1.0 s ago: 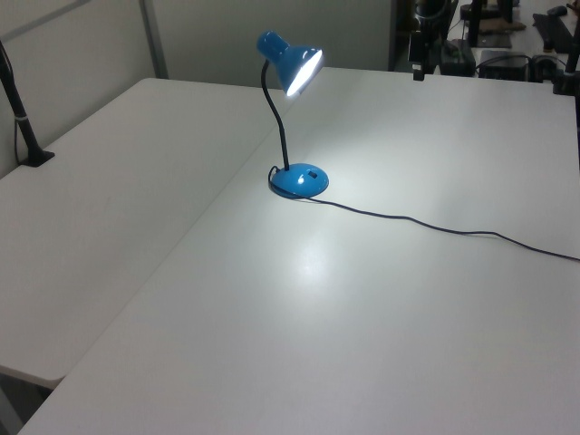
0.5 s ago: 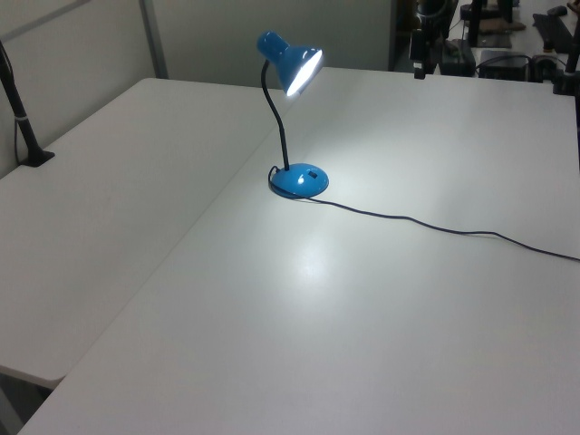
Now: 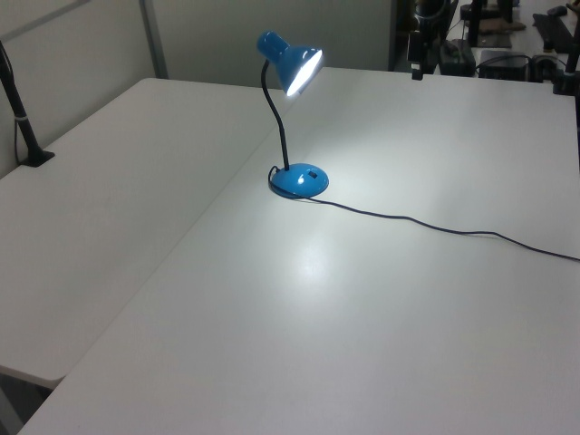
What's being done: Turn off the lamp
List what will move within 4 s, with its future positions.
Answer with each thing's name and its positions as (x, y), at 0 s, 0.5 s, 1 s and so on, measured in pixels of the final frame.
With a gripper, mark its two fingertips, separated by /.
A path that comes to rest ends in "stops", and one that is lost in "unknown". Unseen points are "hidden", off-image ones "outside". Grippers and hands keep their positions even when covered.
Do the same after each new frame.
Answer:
gripper: (433, 64)/(418, 79) (379, 106)/(378, 107) (336, 145)/(336, 145) (324, 167)/(324, 167) (319, 167)/(319, 168) (315, 175)/(315, 176) (313, 177)/(313, 177) (321, 174)/(321, 174) (406, 109)/(399, 117)

